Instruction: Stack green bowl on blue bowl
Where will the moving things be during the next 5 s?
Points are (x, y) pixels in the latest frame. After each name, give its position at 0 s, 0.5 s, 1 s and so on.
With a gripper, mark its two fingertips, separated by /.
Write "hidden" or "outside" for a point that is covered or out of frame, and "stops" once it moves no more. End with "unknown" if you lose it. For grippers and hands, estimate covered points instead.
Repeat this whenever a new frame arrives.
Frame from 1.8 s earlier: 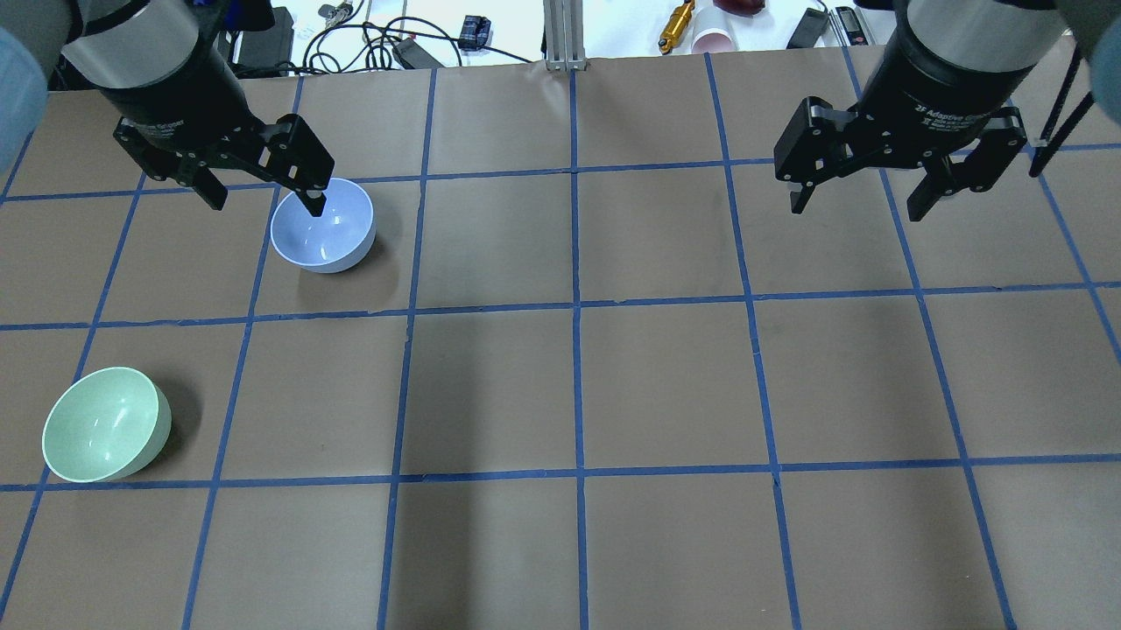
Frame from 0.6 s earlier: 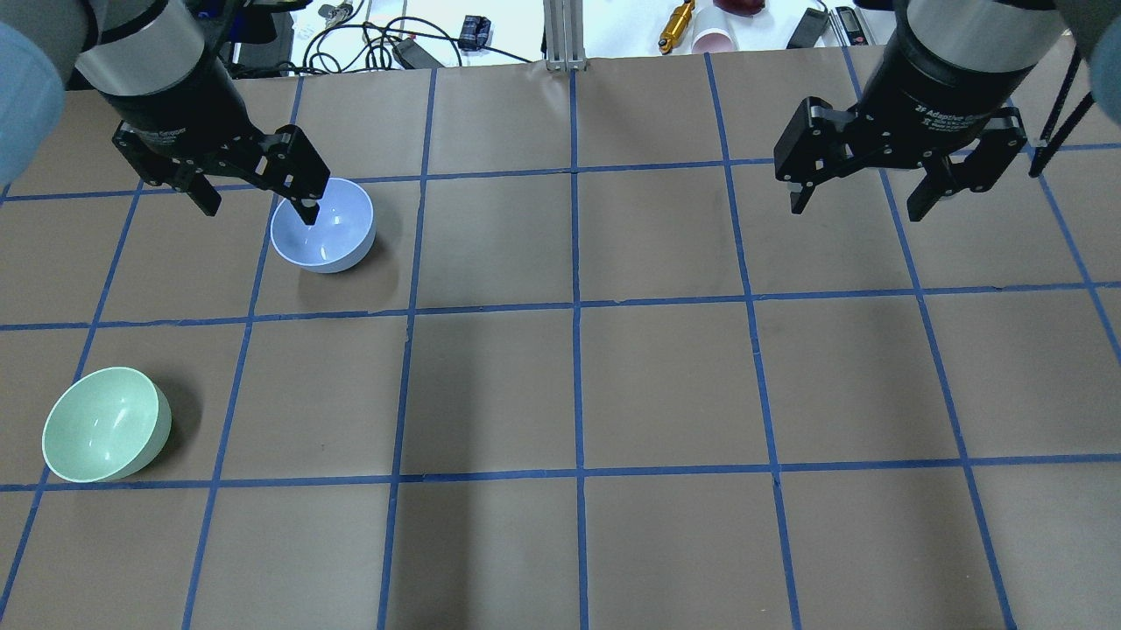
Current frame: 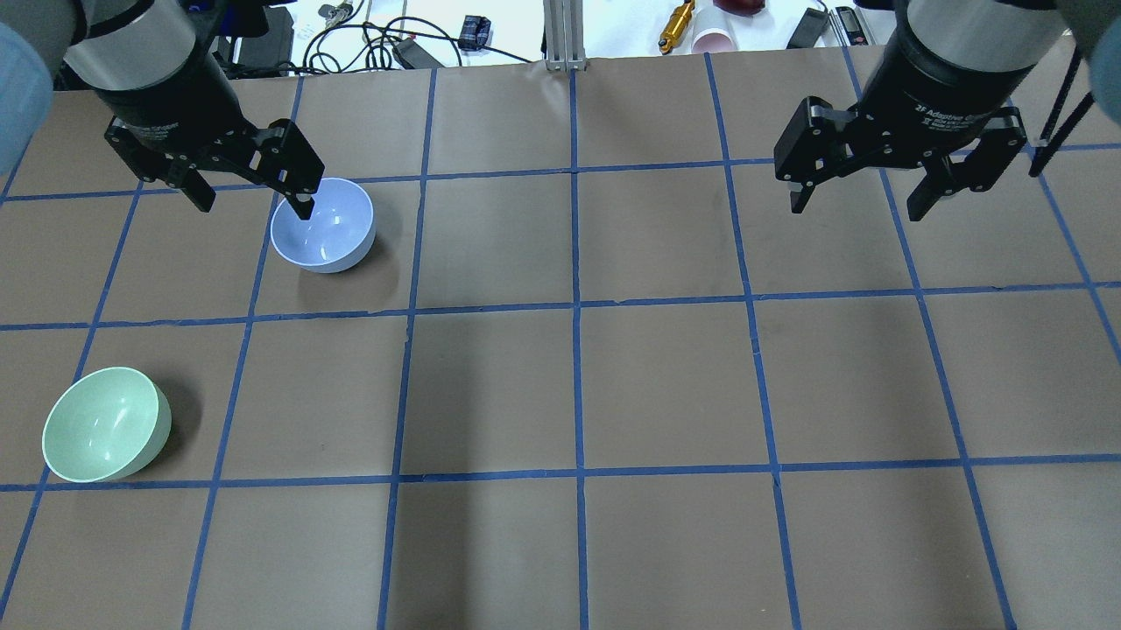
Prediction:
robot's left gripper: (214, 205)/(304, 211) (191, 207)/(281, 210) (108, 223)/(195, 221) (40, 273)/(118, 268) (0, 306)/(68, 303) (9, 352)/(67, 353) (30, 396)/(82, 398) (40, 413)/(91, 417) (54, 426)/(101, 429) (68, 433)/(113, 436) (87, 435)/(104, 436)

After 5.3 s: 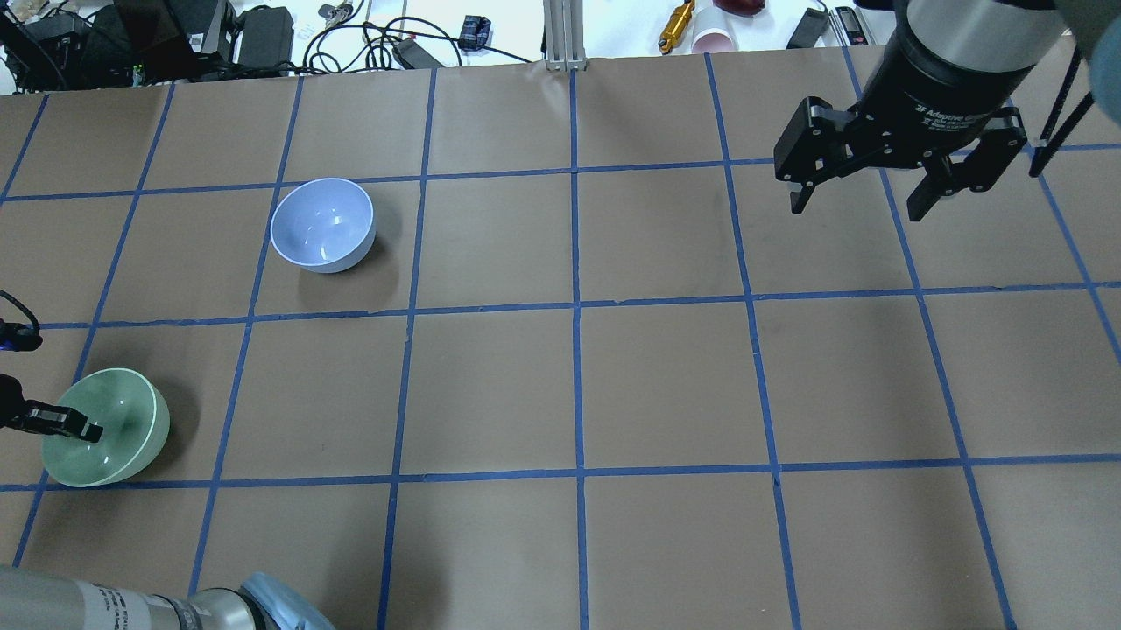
green bowl: (105, 427) (98, 419) (91, 407) (109, 338) (176, 261) (231, 218) (268, 203) (287, 199) (299, 196) (309, 206) (319, 217)
robot's left gripper: (93, 434)/(100, 435) (87, 432)/(94, 433) (71, 407)/(76, 408) (86, 341)/(90, 342) (155, 268)/(160, 268) (204, 234)/(209, 233) (245, 229)/(250, 227) (268, 227)/(273, 225) (273, 221)/(278, 219) (273, 215)/(277, 213) (261, 219)/(288, 209)

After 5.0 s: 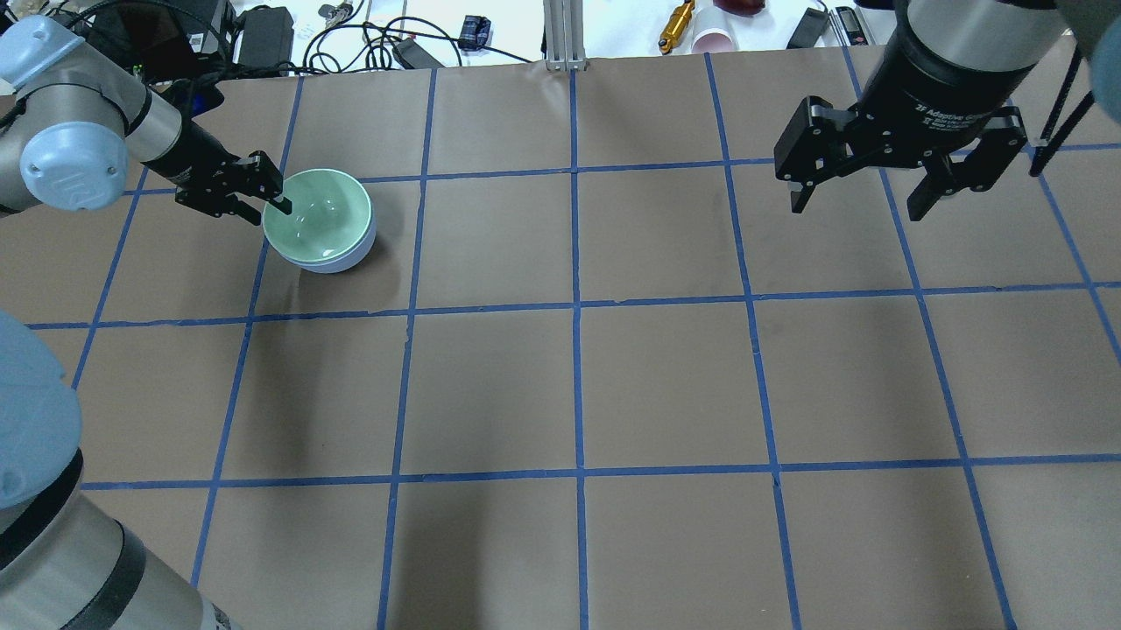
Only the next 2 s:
robot's left gripper: (262, 219)/(288, 209) (225, 201)/(281, 185) (218, 171)/(291, 165) (239, 181)/(319, 181) (244, 204)/(326, 206)

